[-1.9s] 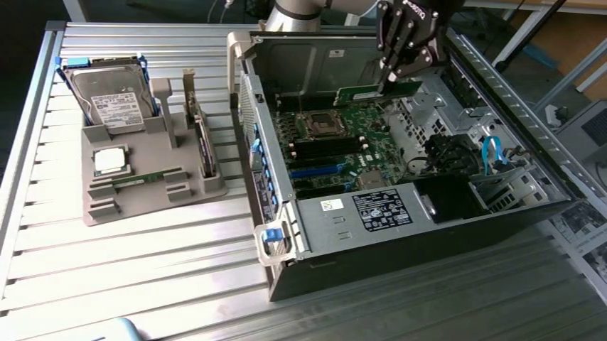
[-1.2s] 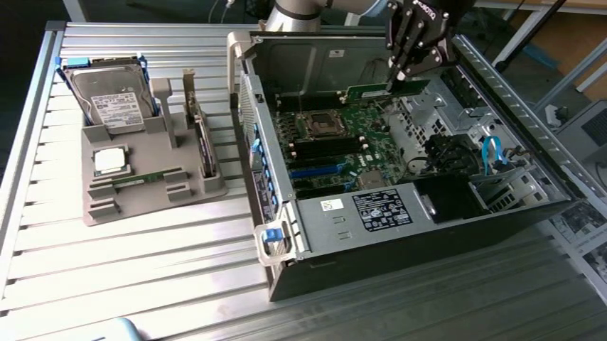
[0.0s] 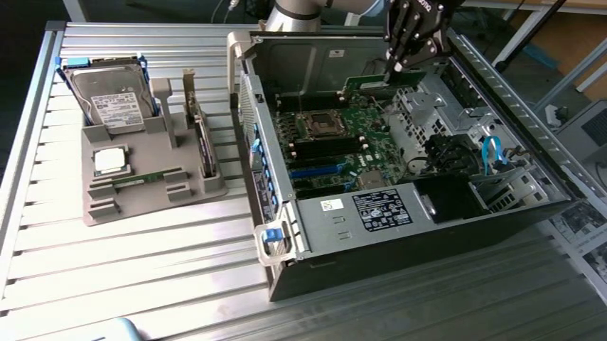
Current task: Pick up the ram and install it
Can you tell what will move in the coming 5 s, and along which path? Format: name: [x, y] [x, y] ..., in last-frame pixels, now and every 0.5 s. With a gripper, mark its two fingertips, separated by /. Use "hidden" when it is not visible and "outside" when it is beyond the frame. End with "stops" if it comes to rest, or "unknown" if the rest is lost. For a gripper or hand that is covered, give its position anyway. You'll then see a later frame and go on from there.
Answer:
green RAM stick: [384, 82] [385, 80] [385, 78] [386, 78] [385, 80] [384, 82] [383, 85] [382, 87] [381, 89] stops
gripper: [387, 76]/[388, 77] [387, 73]/[388, 74] [389, 72]/[390, 73] [389, 72]/[390, 73] [389, 72]/[390, 74] [388, 75]/[389, 76] [386, 79]/[387, 80] [385, 82]/[386, 84] [384, 84]/[385, 86] stops

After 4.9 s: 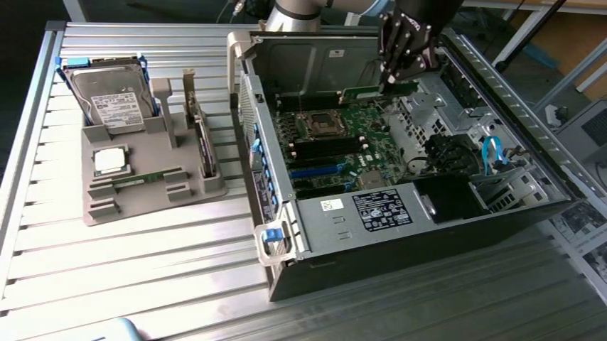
green RAM stick: [378, 93] [378, 95] [377, 96] [377, 97] [376, 99] [376, 99] [375, 100] [375, 101] stops
gripper: [382, 88]/[383, 89] [381, 89]/[382, 91] [381, 91]/[382, 92] [380, 92]/[381, 93] [380, 93]/[380, 95] [379, 95]/[380, 96] [378, 96]/[379, 97] stops

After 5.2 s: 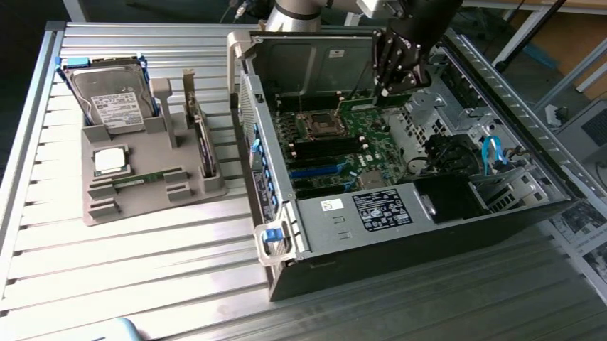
gripper: [376, 100]/[377, 102] [376, 102]/[376, 103] [375, 103]/[376, 104] [375, 104]/[376, 105] [374, 105]/[375, 106] [374, 106]/[375, 107] [373, 107]/[374, 109] [372, 109]/[373, 110] stops

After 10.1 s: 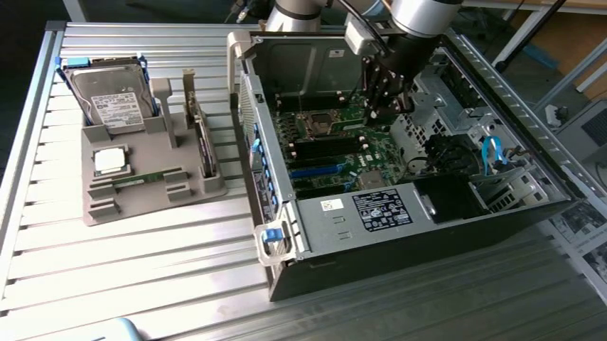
green RAM stick: [363, 124] [363, 125] [362, 126] [362, 127] [361, 128] [359, 130] [357, 132] [353, 134] [349, 136] [346, 138] [343, 139]
gripper: [367, 121]/[367, 122] [366, 122]/[367, 123] [366, 123]/[367, 124] [365, 124]/[366, 125] [365, 125]/[366, 126] [362, 127]/[363, 128] [360, 129]/[361, 131] [355, 132]/[356, 133] [352, 133]/[353, 135] [349, 135]/[350, 136] [347, 136]/[348, 138]

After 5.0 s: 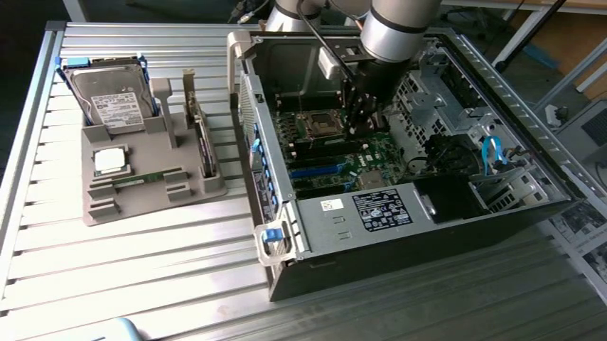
green RAM stick: [343, 139] [341, 141] [340, 142] [339, 143] [338, 144] [335, 145] [333, 145] stops
gripper: [347, 136]/[348, 138] [345, 137]/[346, 139] [344, 138]/[345, 139] [343, 139]/[344, 140] [341, 140]/[341, 142] [336, 141]/[337, 142] stops

